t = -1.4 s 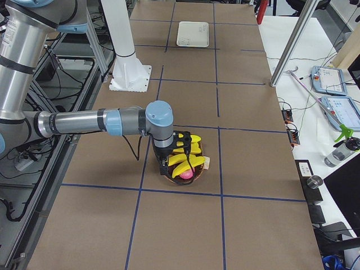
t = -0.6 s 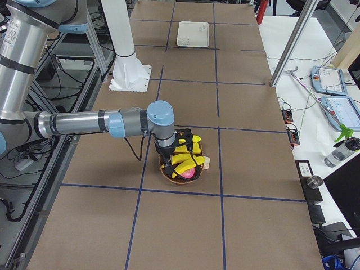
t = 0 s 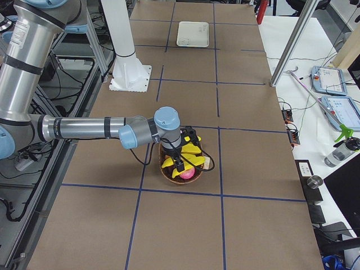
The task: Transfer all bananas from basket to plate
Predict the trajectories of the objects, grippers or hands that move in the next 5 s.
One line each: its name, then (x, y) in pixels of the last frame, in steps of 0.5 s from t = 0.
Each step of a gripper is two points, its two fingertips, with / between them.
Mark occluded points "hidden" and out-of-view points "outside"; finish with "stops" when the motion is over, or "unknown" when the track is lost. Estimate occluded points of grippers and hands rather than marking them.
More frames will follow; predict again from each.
yellow banana: (188, 165) (188, 165) (188, 165) (188, 165) (188, 165) (189, 165) (192, 164) (200, 153) (207, 139) (214, 113) (213, 94)
robot's left gripper: outside outside outside outside outside outside outside outside/(190, 1) outside/(202, 2) (207, 3)/(204, 8) (207, 15)/(205, 18)
robot's right gripper: (172, 154)/(180, 169) (177, 159)/(186, 172) (176, 162)/(185, 174) (176, 166)/(183, 176) (179, 168)/(185, 177) (180, 169)/(185, 175) (182, 169)/(186, 175) (190, 156)/(195, 161) (199, 139)/(203, 144) (204, 113)/(207, 119) (202, 95)/(205, 100)

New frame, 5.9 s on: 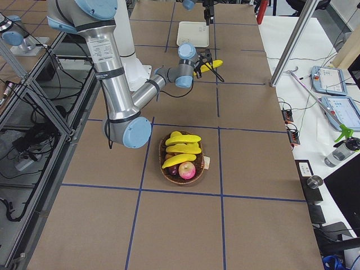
yellow banana: (209, 66) (207, 60) (205, 54) (203, 51) (201, 51) (199, 52) (198, 52) (198, 51) (199, 50) (200, 47) (193, 34)
robot's left gripper: (207, 27)/(211, 25) (202, 39)/(208, 36) (199, 45)/(205, 42) (198, 50)/(204, 47) (198, 52)/(204, 50) (198, 55)/(203, 53) (199, 56)/(202, 55) (199, 56)/(201, 55) (199, 56)/(201, 55) (201, 51)/(203, 51) (195, 38)/(196, 39)
robot's right gripper: (198, 68)/(200, 73) (196, 60)/(197, 66) (194, 54)/(196, 60) (193, 52)/(194, 57) (190, 54)/(191, 59) (187, 54)/(189, 59) (187, 54)/(188, 59) (187, 54)/(189, 60) (186, 48)/(189, 61) (189, 50)/(190, 63) (191, 69)/(193, 81)

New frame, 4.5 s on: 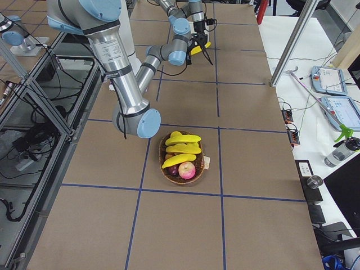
yellow banana: (200, 48) (193, 35) (189, 25) (192, 20) (192, 20) (192, 23) (194, 24) (196, 25) stops
robot's left gripper: (201, 52)/(203, 52) (195, 39)/(197, 41) (192, 23)/(193, 25) (194, 18)/(195, 20) (195, 21)/(197, 23) (195, 23)/(197, 25) (199, 25)/(201, 26) (202, 17)/(206, 21) (206, 12)/(210, 14) stops
robot's right gripper: (188, 49)/(190, 62) (191, 67)/(193, 79) (191, 95)/(197, 107) (189, 110)/(196, 122) (188, 111)/(196, 123) (188, 111)/(196, 123) (188, 110)/(196, 123) (188, 110)/(195, 123) (183, 118)/(189, 131) (179, 122)/(182, 136) (177, 122)/(178, 135)

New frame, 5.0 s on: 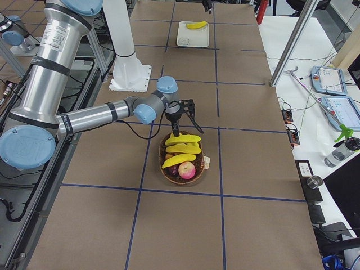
yellow banana: (183, 139) (183, 139) (183, 138) (183, 137) (182, 137) (183, 130) (185, 118) (187, 97) (189, 75) (191, 58) (192, 51)
robot's left gripper: (206, 12)/(209, 15) (205, 13)/(209, 15) (205, 13)/(209, 15) (205, 13)/(208, 15) (205, 13)/(208, 15) (205, 13)/(208, 16) (205, 14)/(208, 17) (208, 19)/(210, 20) (208, 28)/(212, 27) (208, 33)/(212, 30) (205, 39)/(209, 36)
robot's right gripper: (176, 122)/(178, 136) (174, 129)/(175, 141) (173, 135)/(174, 145) (173, 137)/(174, 145) (173, 137)/(174, 143) (174, 135)/(175, 140) (176, 121)/(177, 126) (183, 100)/(183, 105) (182, 75)/(182, 81) (181, 56)/(181, 62) (183, 48)/(183, 53)

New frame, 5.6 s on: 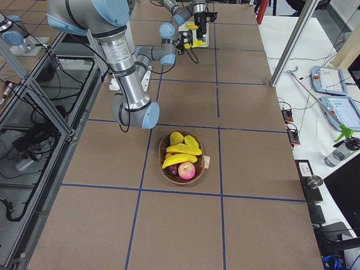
yellow banana: (194, 43) (194, 43) (194, 43) (194, 43) (193, 43) (193, 42) (193, 43) (194, 37) (195, 31) (196, 29) (196, 27)
robot's left gripper: (199, 47)/(202, 44) (198, 49)/(201, 46) (197, 49)/(199, 47) (196, 49)/(198, 48) (194, 47)/(196, 46) (194, 46)/(195, 46) (195, 47)/(196, 47) (197, 43)/(199, 43) (198, 31)/(200, 33) (198, 24)/(201, 26) (199, 23)/(202, 24)
robot's right gripper: (184, 45)/(185, 50) (184, 44)/(185, 50) (184, 44)/(185, 50) (184, 44)/(185, 50) (185, 44)/(185, 51) (184, 39)/(185, 53) (182, 42)/(183, 55) (185, 54)/(185, 68) (187, 69)/(187, 82) (184, 86)/(185, 98) (184, 91)/(186, 103)

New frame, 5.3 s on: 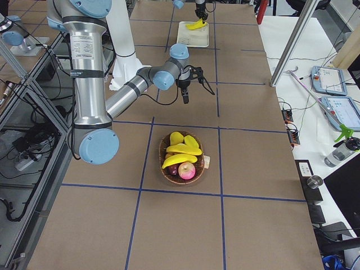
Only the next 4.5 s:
robot's left gripper: (200, 23)/(202, 24) (200, 25)/(203, 26) (199, 23)/(205, 26) (200, 20)/(206, 22) (193, 27)/(197, 29) stops
robot's right gripper: (184, 90)/(186, 103) (184, 89)/(187, 102) (184, 89)/(187, 102) (184, 96)/(186, 109) (176, 112)/(179, 124) (175, 129)/(177, 142) (175, 137)/(176, 151) (173, 140)/(173, 153) (172, 142)/(173, 155) (172, 143)/(173, 154)

